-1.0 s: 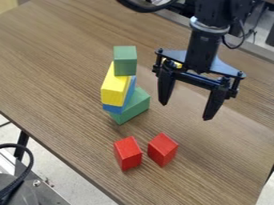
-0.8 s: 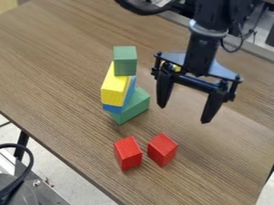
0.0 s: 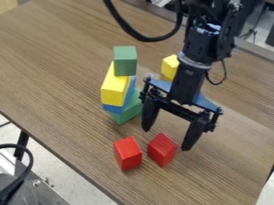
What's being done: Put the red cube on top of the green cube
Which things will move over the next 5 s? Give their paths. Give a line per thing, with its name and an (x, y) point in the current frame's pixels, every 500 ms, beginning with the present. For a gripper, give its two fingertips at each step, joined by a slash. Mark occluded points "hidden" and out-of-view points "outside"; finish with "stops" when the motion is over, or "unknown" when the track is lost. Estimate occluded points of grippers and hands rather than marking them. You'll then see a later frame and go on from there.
red cube: (163, 149) (163, 149) (163, 149) (162, 150) (188, 130) (217, 68) (203, 24) hidden (142, 18) (138, 23) (131, 26)
black robot gripper: (146, 131)/(185, 150) (148, 137)/(186, 155) (145, 141)/(180, 159) (148, 144)/(175, 158) (175, 125)/(203, 136) (202, 66)/(233, 74) (185, 25)/(217, 28) outside (125, 19)/(160, 22) (122, 24)/(155, 25) (114, 27)/(147, 28)

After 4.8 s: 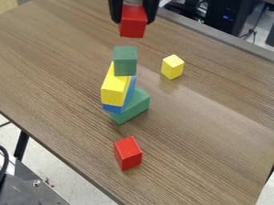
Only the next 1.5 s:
red cube: (133, 21) (127, 32) (123, 36) (121, 41)
black robot gripper: (116, 23)/(149, 24) (111, 34)/(143, 35) (107, 38)/(139, 39) (103, 38)/(144, 39)

